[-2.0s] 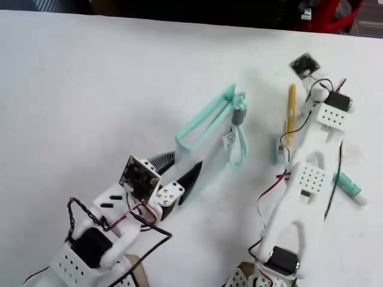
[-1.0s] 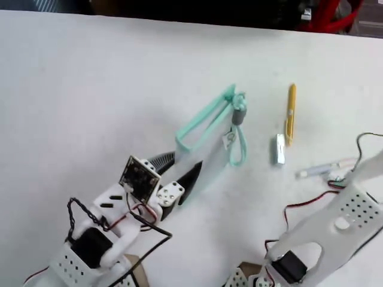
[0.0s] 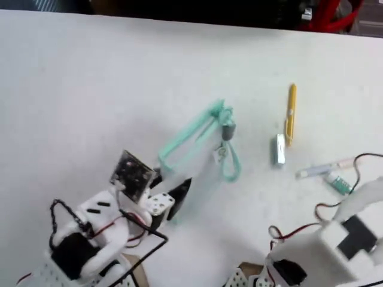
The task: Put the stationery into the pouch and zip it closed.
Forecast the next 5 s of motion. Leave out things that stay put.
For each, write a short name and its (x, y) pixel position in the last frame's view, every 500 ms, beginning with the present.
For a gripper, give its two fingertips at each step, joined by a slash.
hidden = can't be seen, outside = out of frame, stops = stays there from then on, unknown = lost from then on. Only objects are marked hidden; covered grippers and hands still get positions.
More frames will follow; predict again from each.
translucent pouch with teal zipper: (193, 161) (188, 167) (183, 173) (180, 176) stops
green and white glue stick: (346, 187) (345, 188) (344, 189) (343, 190) (343, 191) (350, 173) (349, 148) (288, 145) (228, 142) (175, 139) (153, 132)
left gripper: (166, 169)/(192, 178) (166, 173)/(192, 183) (166, 178)/(191, 189) (166, 181)/(191, 192) stops
right gripper: (354, 200)/(373, 206) (351, 202)/(370, 201) (348, 204)/(366, 196) (345, 204)/(362, 194) (344, 204)/(356, 196) (352, 186)/(363, 181) (352, 164)/(363, 158) (291, 164)/(305, 154) (230, 164)/(248, 151) (178, 163)/(198, 147) (161, 156)/(178, 145)

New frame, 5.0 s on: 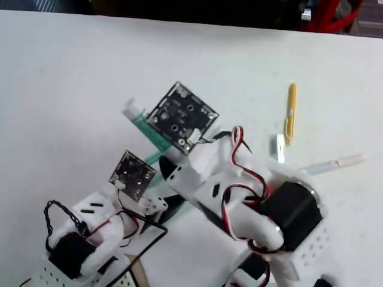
translucent pouch with teal zipper: (178, 175) (178, 175) (178, 175) (179, 172) (185, 165) (196, 153) (202, 144) (201, 140) (200, 136) (187, 133) (182, 135)
green and white glue stick: (153, 132) (151, 134) (152, 140) hidden hidden hidden hidden hidden hidden hidden (191, 176)
left gripper: (165, 181)/(189, 193) (165, 182)/(189, 194) (165, 182)/(189, 194) (165, 181)/(189, 193) (166, 180)/(189, 191) (170, 164)/(193, 175) (174, 149)/(196, 159) (172, 148)/(194, 158) (169, 148)/(192, 157) (159, 151)/(186, 161) (158, 158)/(190, 169)
right gripper: (161, 156)/(178, 145) (160, 158)/(176, 148) (163, 162)/(178, 152) (161, 169)/(175, 159) (168, 164)/(186, 151) (177, 148)/(200, 135) (205, 134)/(230, 123) (261, 128)/(286, 125) (316, 123)/(341, 127) (320, 137)/(347, 145) (323, 146)/(351, 156)

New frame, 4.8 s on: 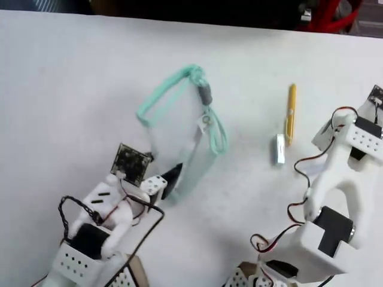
translucent pouch with teal zipper: (179, 132) (187, 141) (194, 141) stops
pastel blue and pink pen: (332, 166) (332, 166) (332, 166) (332, 166) (332, 166) (335, 162) (351, 144) (350, 132) (326, 127) (278, 105) (235, 87)
left gripper: (153, 154)/(183, 163) (166, 165)/(201, 178) (170, 161)/(204, 177) stops
right gripper: (323, 145)/(351, 155) (323, 148)/(351, 158) (332, 155)/(356, 169) (339, 156)/(357, 174) (345, 155)/(356, 172) (351, 153)/(357, 162) (366, 128)/(373, 135) (366, 107)/(374, 114) (341, 91)/(353, 97) (282, 70)/(298, 74) (233, 54)/(249, 56)

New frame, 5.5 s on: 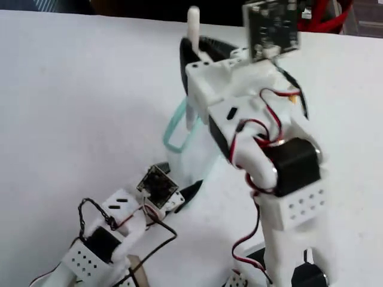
translucent pouch with teal zipper: (194, 142) (198, 142) (202, 142) (203, 141) (205, 141) (209, 143) (210, 144) (208, 143) stops
pastel blue and pink pen: (192, 69) (195, 96) (199, 123) (201, 125) (203, 127) (209, 135) hidden hidden hidden hidden hidden
left gripper: (170, 163)/(203, 179) (172, 162)/(203, 179) (174, 162)/(203, 179) (173, 149)/(203, 166) (175, 144)/(202, 156) (180, 147)/(204, 156) (181, 148)/(206, 156) (180, 148)/(205, 154) stops
right gripper: (184, 38)/(200, 37) (188, 71)/(202, 69) (191, 105)/(204, 100) (195, 108)/(207, 104) (197, 111)/(210, 107) (203, 118)/(218, 114) (239, 114)/(262, 116) (293, 100)/(327, 112) (285, 109)/(317, 113) (287, 112)/(314, 116) (287, 112)/(314, 117)

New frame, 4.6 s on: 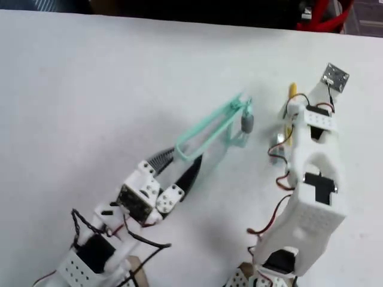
yellow pen: (291, 114) (291, 114) (291, 114) (291, 114) (296, 114) (298, 113) (299, 112) stops
right gripper: (287, 112)/(314, 117) (287, 112)/(314, 117) (285, 110)/(310, 114) (283, 106)/(305, 110) (292, 107)/(305, 111) (294, 108)/(305, 111) (296, 108)/(304, 111) (295, 107)/(303, 110) (291, 106)/(301, 109) (293, 107)/(302, 110) (296, 107)/(304, 110)

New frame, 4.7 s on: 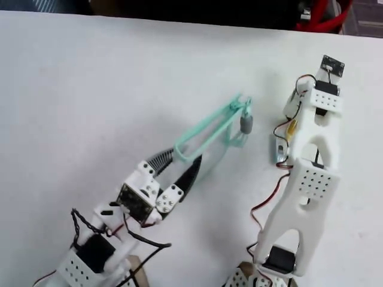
yellow pen: (299, 110) (300, 110) (302, 108) (309, 100) (317, 95) (322, 99) (313, 99) (270, 99) (290, 96) (205, 81) (194, 95)
right gripper: (296, 107)/(303, 110) (297, 107)/(304, 110) (297, 108)/(305, 111) (298, 107)/(306, 111) (300, 107)/(310, 111) (303, 107)/(313, 112) (292, 109)/(302, 114) (258, 117)/(268, 117) (269, 111)/(284, 112) (198, 105)/(209, 101) (190, 116)/(201, 111)

